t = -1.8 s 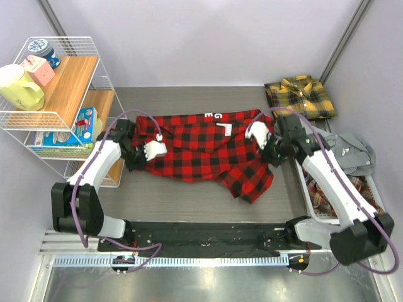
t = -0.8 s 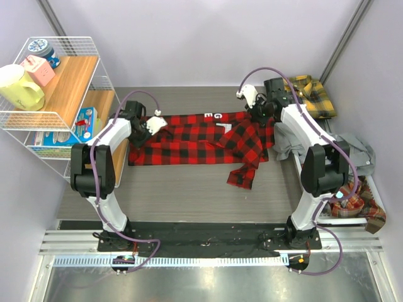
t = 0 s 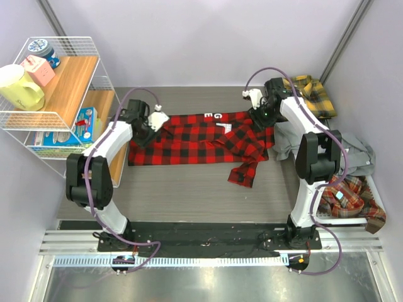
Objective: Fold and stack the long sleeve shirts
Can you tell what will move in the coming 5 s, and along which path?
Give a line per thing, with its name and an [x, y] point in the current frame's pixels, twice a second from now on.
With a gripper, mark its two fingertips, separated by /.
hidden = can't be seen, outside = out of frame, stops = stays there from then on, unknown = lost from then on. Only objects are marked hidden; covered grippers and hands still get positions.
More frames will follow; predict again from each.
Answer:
robot's left gripper: [142, 141]/[147, 147] [155, 157]/[160, 162] [164, 156]/[171, 166] [227, 183]/[226, 193] [247, 182]/[246, 191] [246, 171]/[246, 171] [213, 88]/[213, 88] [213, 74]/[213, 74] [193, 76]/[193, 76] [189, 97]/[189, 97] [165, 143]/[165, 143]
robot's right gripper: [255, 132]/[260, 128] [252, 149]/[256, 146] [254, 145]/[263, 139] [260, 134]/[272, 130] [264, 128]/[277, 125] [266, 127]/[277, 123] [268, 115]/[275, 113] [250, 139]/[252, 138] [245, 143]/[247, 142] [248, 153]/[250, 153] [254, 157]/[256, 157]

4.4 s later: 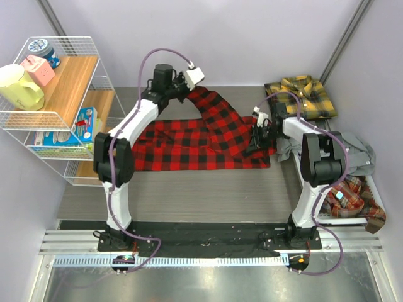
red and black plaid shirt: [205, 140] [203, 142] [202, 144] [202, 144] [202, 144] [202, 144] [202, 144] [202, 144] [200, 144] [194, 143] [198, 150]
robot's left gripper: [194, 89]/[194, 89] [167, 138]/[167, 138] [156, 134]/[156, 134] [148, 135]/[147, 142] [157, 140]/[157, 149] [160, 149]/[162, 154] [150, 154]/[150, 154] [150, 123]/[161, 141] [153, 132]/[165, 145] [158, 158]/[165, 171] [164, 159]/[170, 173]
robot's right gripper: [247, 152]/[249, 152] [253, 156]/[255, 156] [256, 156]/[258, 156] [257, 152]/[259, 151] [246, 144]/[250, 143] [248, 146]/[252, 145] [252, 147]/[255, 146] [250, 144]/[253, 143] [248, 150]/[251, 149] [239, 121]/[241, 120] [238, 116]/[242, 114]

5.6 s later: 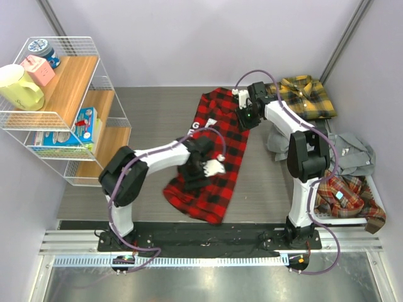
red and black plaid shirt: [213, 157] [222, 159] [217, 153] [213, 151] [209, 148] [209, 148] [209, 148] [209, 147] [209, 145] [210, 149] [209, 138]
robot's left gripper: [189, 178]/[191, 192] [181, 163]/[190, 174] [177, 146]/[187, 150] [190, 144]/[195, 146] [181, 142]/[193, 146] [181, 149]/[188, 167] [182, 190]/[180, 213] [193, 175]/[192, 193] [190, 188]/[190, 188] [188, 194]/[188, 194] [188, 165]/[188, 165]
robot's right gripper: [240, 132]/[244, 130] [232, 127]/[235, 125] [219, 119]/[223, 117] [226, 118]/[235, 113] [237, 122]/[249, 114] [230, 168]/[232, 149] [235, 211]/[230, 189] [224, 193]/[220, 174] [226, 185]/[226, 184] [228, 189]/[228, 189] [226, 160]/[226, 160]

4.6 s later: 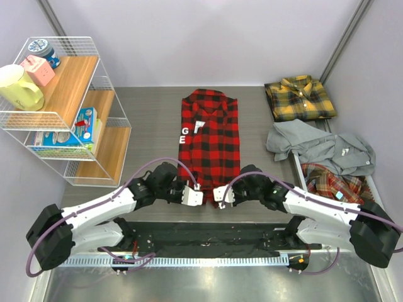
red and black plaid shirt: [210, 149] [209, 135] [210, 130] [210, 130] stops
robot's left gripper: [188, 193]/[188, 193] [189, 158]/[189, 158] [193, 144]/[193, 144] [191, 131]/[191, 135] [177, 124]/[184, 132] [174, 142]/[183, 143] [176, 143]/[184, 142] [183, 135]/[183, 135] [184, 131]/[184, 131] [181, 134]/[187, 134] [189, 149]/[193, 149]
robot's right gripper: [227, 189]/[227, 189] [226, 154]/[226, 154] [227, 144]/[227, 144] [229, 139]/[230, 131] [232, 126]/[238, 116] [229, 138]/[237, 135] [230, 140]/[238, 138] [235, 136]/[235, 136] [239, 133]/[239, 133] [237, 133]/[242, 132] [226, 134]/[228, 134]

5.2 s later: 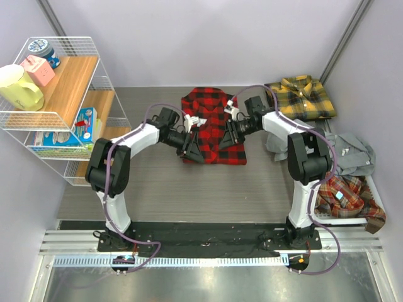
red and black plaid shirt: [212, 127] [212, 129] [212, 129] [212, 133] [211, 137] [211, 137] [211, 137] [212, 137] [212, 137] [213, 138] [212, 142]
robot's left gripper: [200, 162]/[204, 161] [193, 165]/[197, 162] [195, 135]/[200, 135] [193, 138]/[198, 136] [180, 149]/[187, 157] [207, 174]/[209, 186] [207, 175]/[207, 175] [202, 182]/[202, 182] [201, 173]/[204, 189] [211, 170]/[212, 176] [208, 179]/[208, 179]
robot's right gripper: [220, 148]/[221, 148] [220, 158]/[222, 158] [218, 139]/[221, 139] [216, 142]/[219, 142] [215, 141]/[218, 141] [206, 155]/[208, 155] [206, 156]/[208, 156] [206, 151]/[211, 151] [208, 148]/[211, 147] [207, 159]/[210, 159] [205, 155]/[209, 154]

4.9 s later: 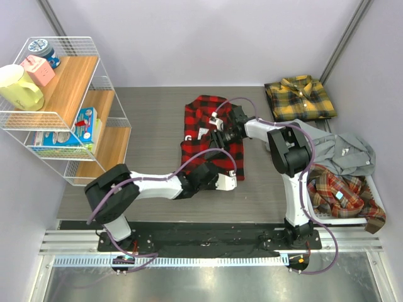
red and black plaid shirt: [213, 139] [209, 152] [207, 156] [207, 145] [206, 147] [207, 158] [208, 176] [208, 176] [208, 175] [208, 168] [207, 162]
robot's left gripper: [209, 176]/[209, 176] [204, 191]/[204, 192] [206, 176]/[206, 176] [203, 149]/[204, 151] [191, 150]/[194, 155] [193, 171]/[194, 171] [190, 172]/[191, 180] [196, 176]/[199, 185] [202, 178]/[202, 180] [202, 169]/[202, 169] [200, 157]/[200, 157]
robot's right gripper: [206, 158]/[209, 158] [209, 135]/[215, 133] [211, 134]/[217, 131] [212, 135]/[216, 133] [212, 136]/[216, 134] [219, 117]/[224, 114] [218, 125]/[222, 124] [202, 143]/[204, 142] [203, 151]/[204, 150] [205, 154]/[206, 154] [206, 155]/[207, 154]

